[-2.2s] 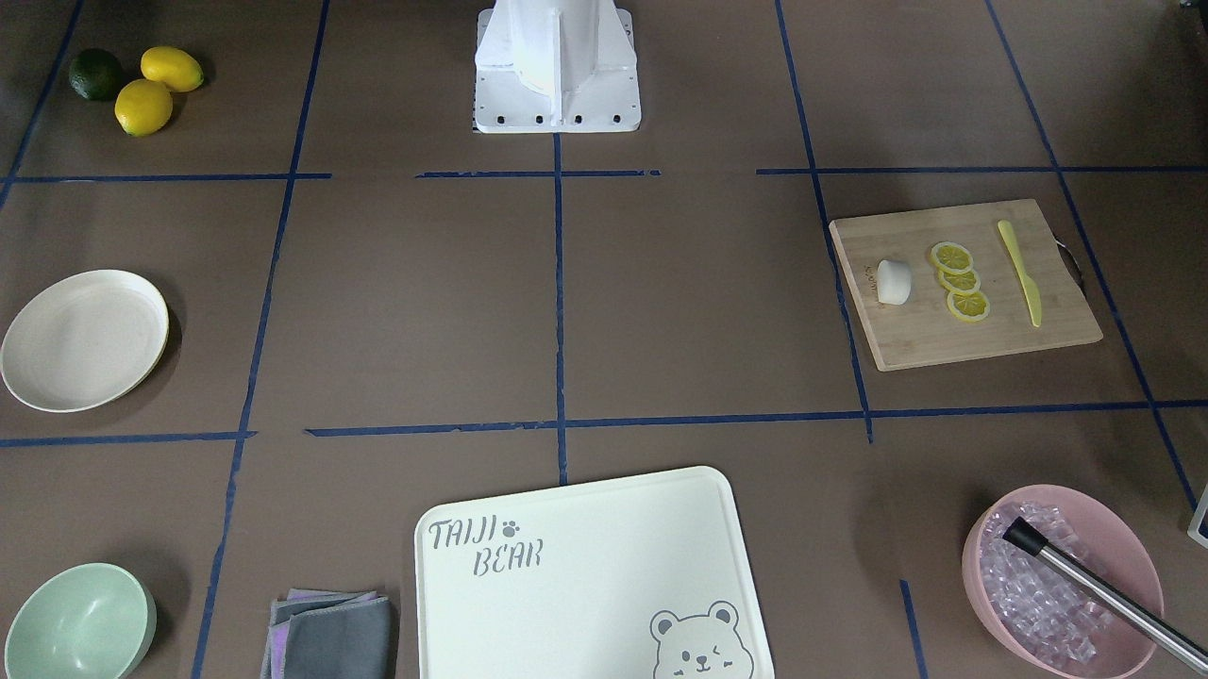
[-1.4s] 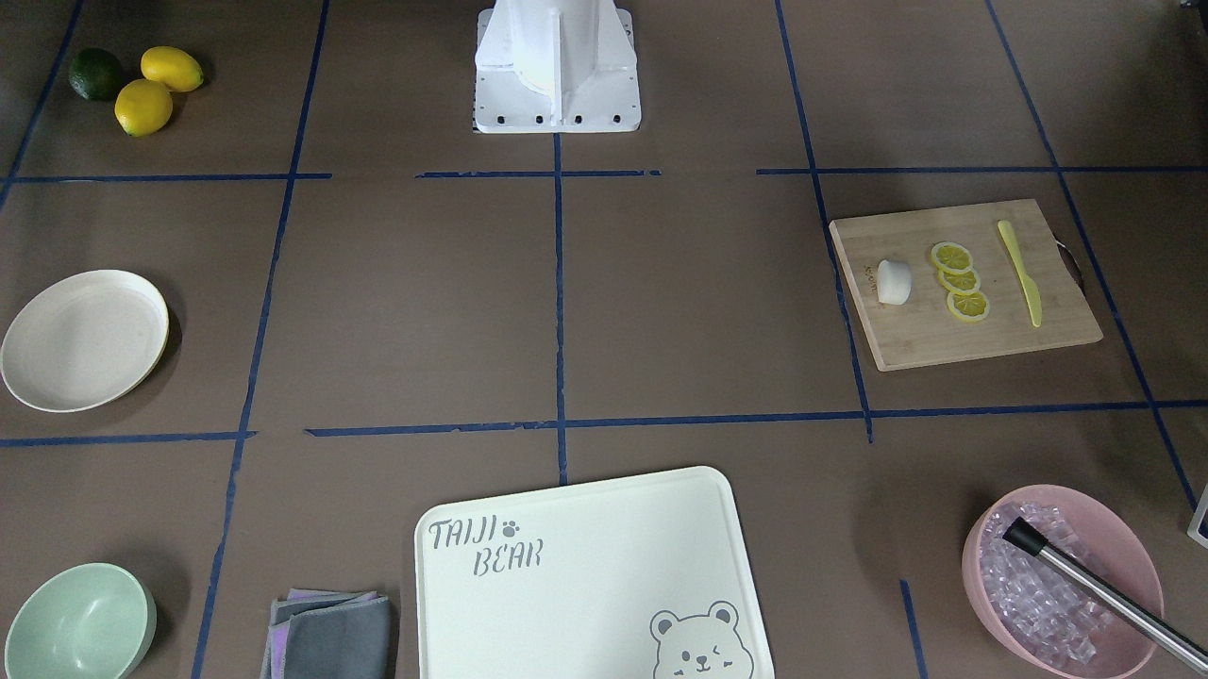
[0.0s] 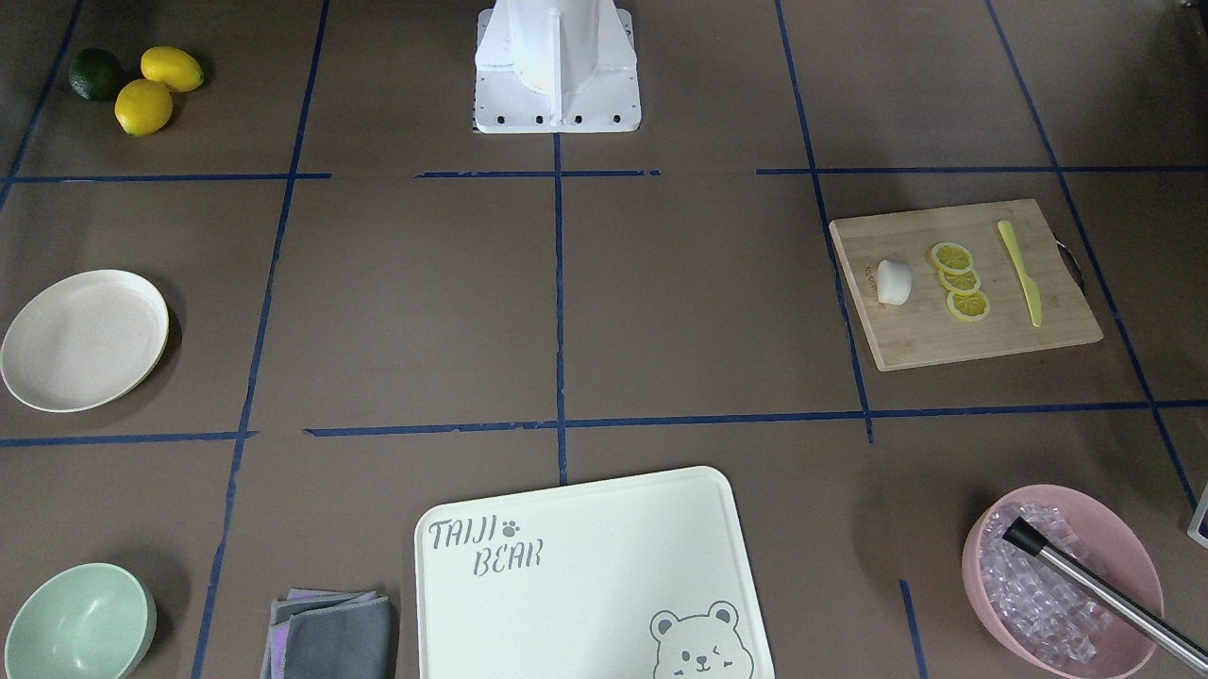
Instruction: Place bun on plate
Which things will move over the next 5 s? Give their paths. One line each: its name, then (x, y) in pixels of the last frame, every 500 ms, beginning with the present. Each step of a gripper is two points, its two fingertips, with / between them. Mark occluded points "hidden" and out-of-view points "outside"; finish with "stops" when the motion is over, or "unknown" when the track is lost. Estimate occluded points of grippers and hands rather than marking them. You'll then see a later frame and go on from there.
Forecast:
round cream plate: (85, 339) (85, 339) (85, 339) (85, 339) (85, 339) (85, 339) (87, 340) (90, 342) (94, 343) (245, 334) (400, 324)
robot's right gripper: outside outside outside outside (20, 327)/outside (43, 328)/outside (47, 334)/outside (37, 337)/outside (27, 342)/(20, 342) (64, 337)/(60, 337) (220, 320)/(218, 321)

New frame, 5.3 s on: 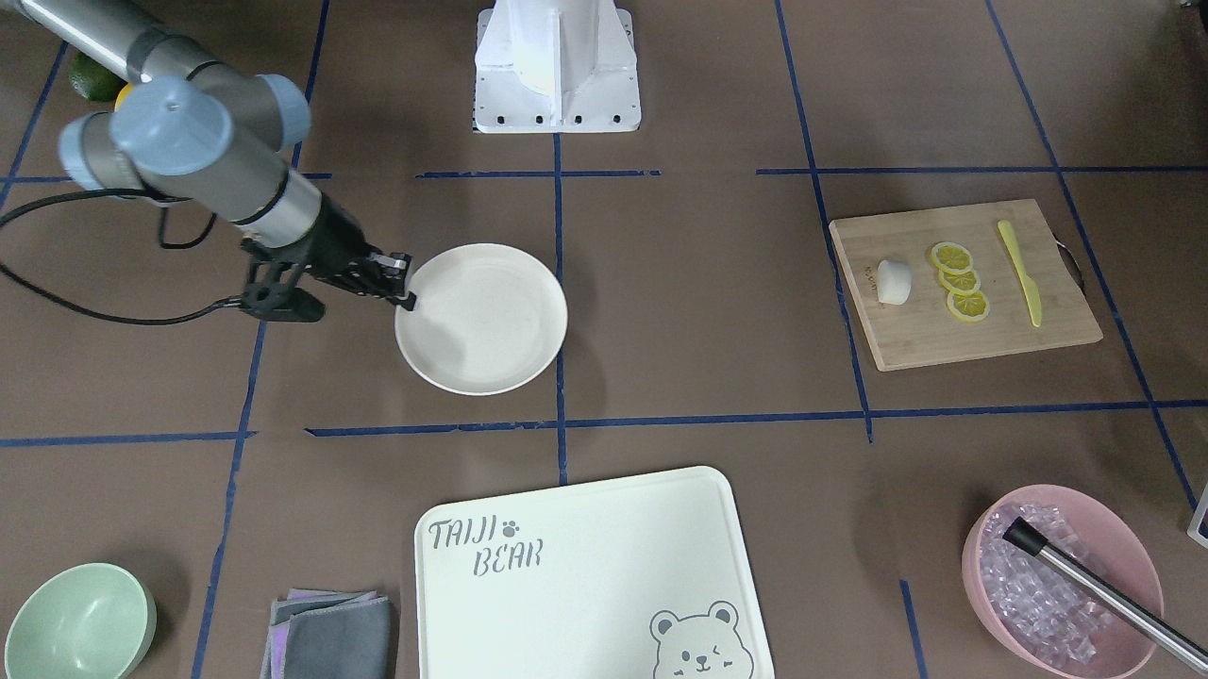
round cream plate: (481, 319) (513, 315) (545, 311) (561, 309) stops
small white bun: (893, 281) (893, 281) (893, 281) (893, 281) (893, 281) (893, 281) (893, 281) (875, 280) (846, 277) (791, 276) (579, 279)
robot's left gripper: outside outside outside (1156, 246)/(1084, 238) (997, 282)/(928, 273) (940, 285)/(875, 274) (945, 288)/(881, 279) (937, 291)/(885, 284) (896, 286)/(888, 284) (749, 258)/(741, 257) (593, 276)/(585, 276)
robot's right gripper: (361, 310)/(358, 310) (486, 295)/(484, 295) (496, 293)/(492, 292) (460, 299)/(416, 295) (259, 304)/(199, 302) (199, 301)/(136, 301) stops

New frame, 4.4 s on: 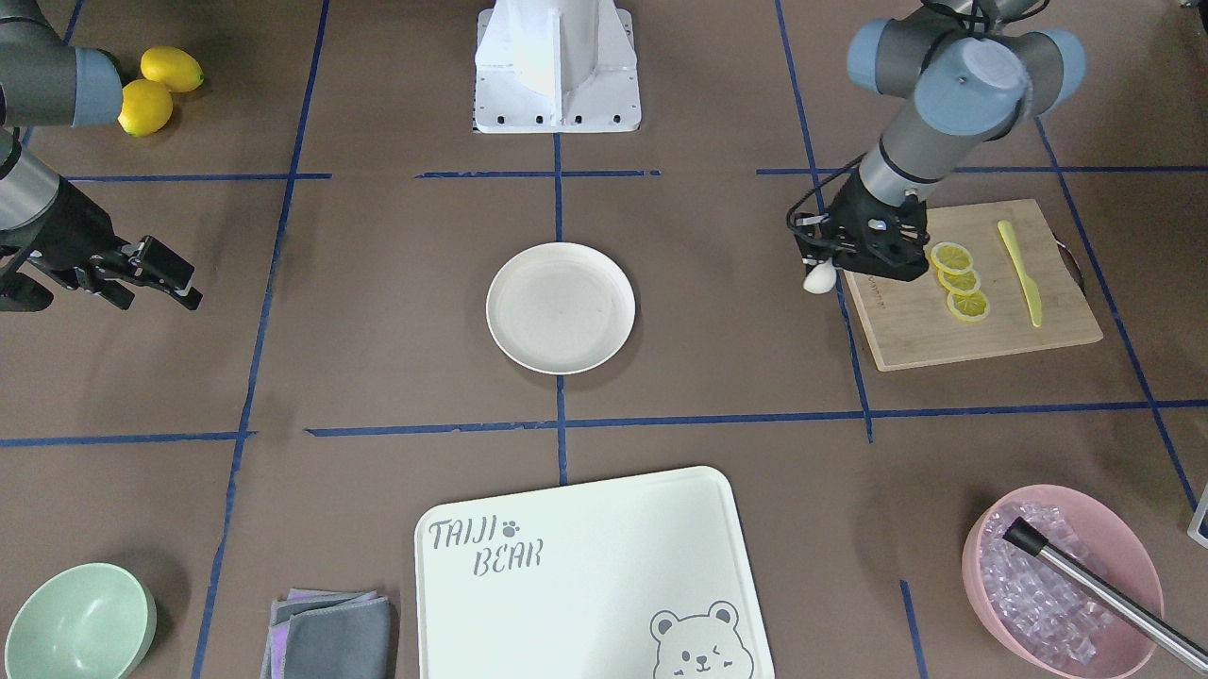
small white bun: (821, 275) (603, 279) (575, 287) stops
robot's left gripper: (779, 265)/(771, 263) (606, 269)/(598, 268) (574, 295)/(561, 295) (592, 294)/(548, 294) (602, 292)/(544, 292) (705, 268)/(636, 265) (958, 245)/(878, 231) outside/(1141, 222) outside outside outside
robot's right gripper: (195, 303)/(132, 303) (191, 302)/(129, 302) (192, 302)/(129, 301) (193, 302)/(131, 301) (194, 302)/(131, 301) (192, 298)/(130, 298) (69, 296)/outside outside outside outside outside

